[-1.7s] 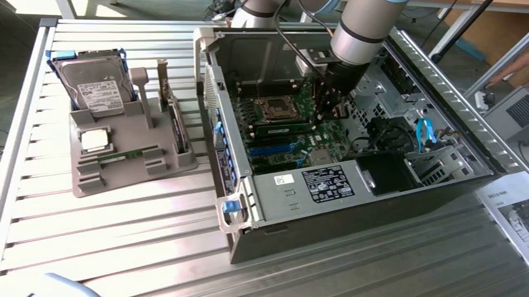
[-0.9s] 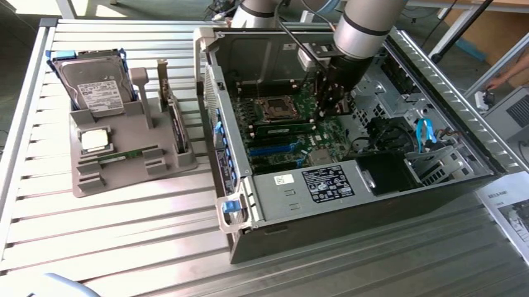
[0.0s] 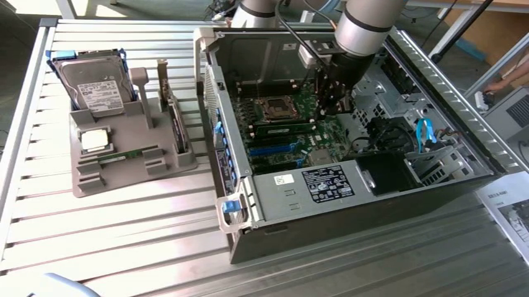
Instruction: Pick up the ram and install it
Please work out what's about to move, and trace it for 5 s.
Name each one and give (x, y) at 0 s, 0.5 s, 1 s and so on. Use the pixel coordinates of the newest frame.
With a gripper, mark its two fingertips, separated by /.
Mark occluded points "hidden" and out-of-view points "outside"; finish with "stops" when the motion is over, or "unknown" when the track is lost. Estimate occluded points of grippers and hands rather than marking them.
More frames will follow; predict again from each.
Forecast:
gripper: (319, 118)/(319, 118) (319, 118)/(319, 118) (314, 118)/(314, 118) (308, 119)/(308, 119) (302, 120)/(302, 120) (297, 120)/(297, 120) (292, 121)/(292, 121) (287, 121)/(287, 121) stops

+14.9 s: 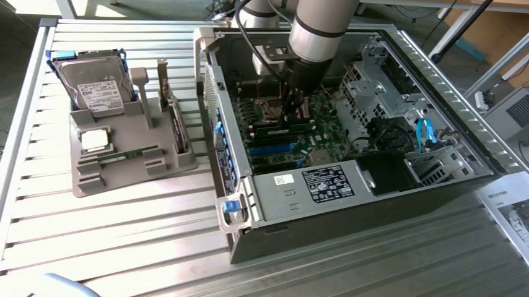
gripper: (284, 124)/(284, 124) (285, 123)/(285, 123) (283, 123)/(283, 123) (279, 124)/(279, 124) (274, 124)/(274, 125) (271, 125)/(271, 125) (267, 125)/(267, 125) (263, 126)/(263, 126) stops

